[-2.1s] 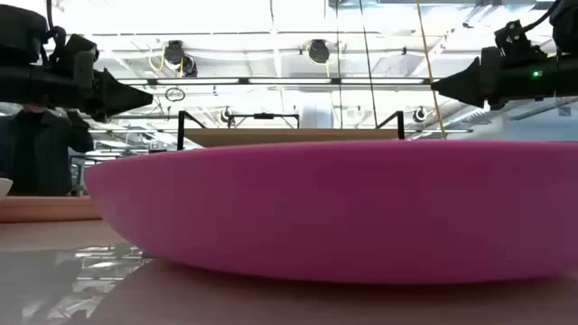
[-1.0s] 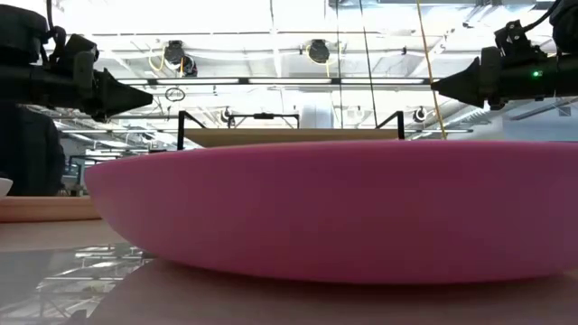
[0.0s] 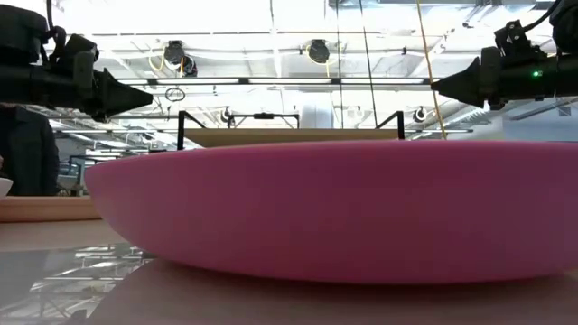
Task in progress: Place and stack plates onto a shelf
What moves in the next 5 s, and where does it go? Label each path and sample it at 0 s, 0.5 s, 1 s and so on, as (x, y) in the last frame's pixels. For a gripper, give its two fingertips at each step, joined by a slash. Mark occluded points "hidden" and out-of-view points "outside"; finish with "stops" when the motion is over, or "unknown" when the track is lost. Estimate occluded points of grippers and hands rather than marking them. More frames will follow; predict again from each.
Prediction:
robot's right gripper: (434, 92)/(439, 96) (434, 92)/(439, 96) (434, 92)/(439, 96) (434, 92)/(439, 96) (434, 92)/(439, 96) (434, 90)/(439, 94) (438, 57)/(444, 65) (448, 1)/(451, 13) (403, 36)/(408, 43) (391, 56)/(396, 62) (392, 63)/(393, 68)

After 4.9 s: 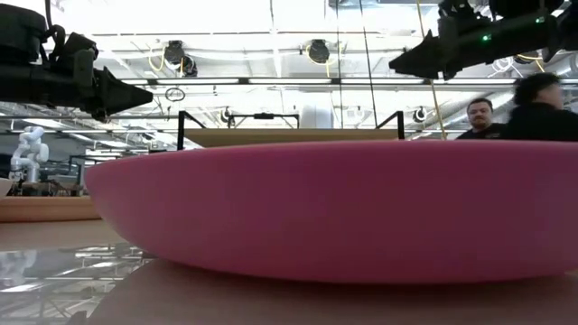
pink plate: hidden hidden hidden hidden hidden hidden hidden hidden (340, 65) (335, 119) (336, 122)
robot's right gripper: (391, 62)/(394, 67) (413, 89)/(408, 93) (482, 140)/(461, 145) (512, 163)/(484, 167) (513, 202)/(492, 201) (506, 203)/(505, 203) (496, 154)/(496, 154) outside (350, 43)/(350, 43) (345, 116)/(345, 116) (344, 115)/(343, 114)

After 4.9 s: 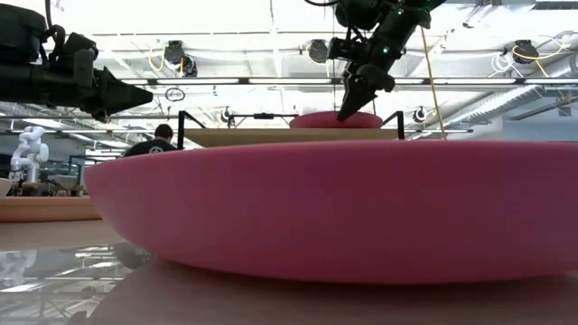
robot's left gripper: (154, 99)/(154, 97) (154, 99)/(154, 97) (154, 98)/(154, 96) (154, 93)/(154, 89) (158, 5)/outside (199, 12)/(197, 8) (193, 107)/(186, 108) (237, 162)/(229, 167) (240, 186)/(226, 194) (255, 183)/(237, 196) (243, 203)/(242, 204)
robot's right gripper: (343, 117)/(343, 117) (342, 98)/(340, 98) (355, 0)/(349, 7) outside outside outside outside outside outside stops

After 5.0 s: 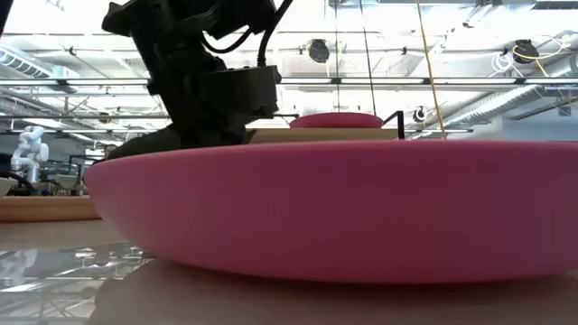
beige plate: hidden hidden (317, 59) (329, 100) (330, 115) stops
pink plate: (356, 208) (356, 208) (356, 208) (356, 208) (356, 208) (356, 208) (356, 208) (356, 208) (356, 208) (358, 179) (364, 107)
robot's left gripper: (243, 203)/(242, 204) (266, 58)/(266, 58) (301, 65)/(300, 66) (317, 103)/(316, 104) (317, 99)/(315, 102) (307, 50)/(310, 57) outside (210, 2)/outside (208, 23)/(205, 10) stops
robot's right gripper: outside outside outside outside outside outside outside (384, 29)/(373, 42) (402, 129)/(391, 144) (405, 197)/(396, 209) (391, 180)/(390, 181)

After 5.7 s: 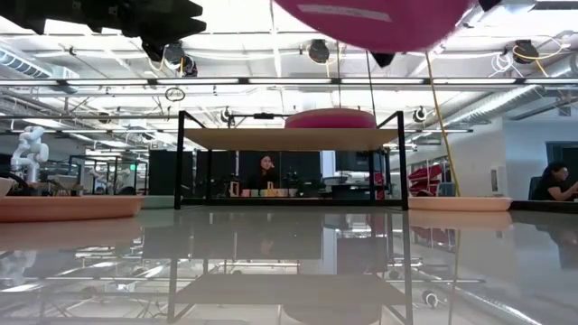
pink plate: (372, 7) (309, 40) (317, 95) (323, 110) stops
off-white plate: (3, 188) (3, 188) (3, 188) (3, 188) (3, 188) (3, 188) (3, 188) (30, 126) (200, 29) (302, 26) (311, 60)
robot's left gripper: (206, 25)/(202, 11) (208, 18)/(203, 2) (208, 17)/(203, 2) (208, 18)/(203, 3) (199, 22)/(193, 7) (62, 149)/(33, 139) (24, 195)/outside (34, 167)/(34, 167) outside (306, 57)/(306, 57) (302, 79)/(305, 76)
robot's right gripper: (339, 37)/(339, 37) (336, 46)/(336, 46) (344, 98)/(345, 98) (352, 100)/(354, 101) (350, 38)/(355, 45) outside outside outside outside outside outside

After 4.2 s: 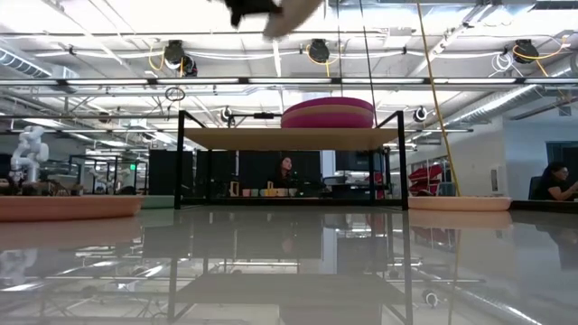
off-white plate: (296, 5) (306, 39) (315, 73) (324, 107) stops
peach plate: (459, 203) (459, 203) (459, 203) (459, 203) (459, 203) (459, 200) (460, 195) (459, 201) (450, 166) (408, 92) (311, 45)
robot's left gripper: (282, 12)/(282, 12) (307, 71)/(307, 71) (297, 79)/(302, 74) outside outside outside outside outside outside outside outside
robot's right gripper: outside outside outside (396, 41)/(395, 45) (443, 142)/(438, 140) (451, 179)/(451, 173) (456, 201)/(456, 195) (456, 199)/(457, 194) (450, 181)/(450, 181) (395, 68)/(395, 68) (305, 33)/(305, 33)

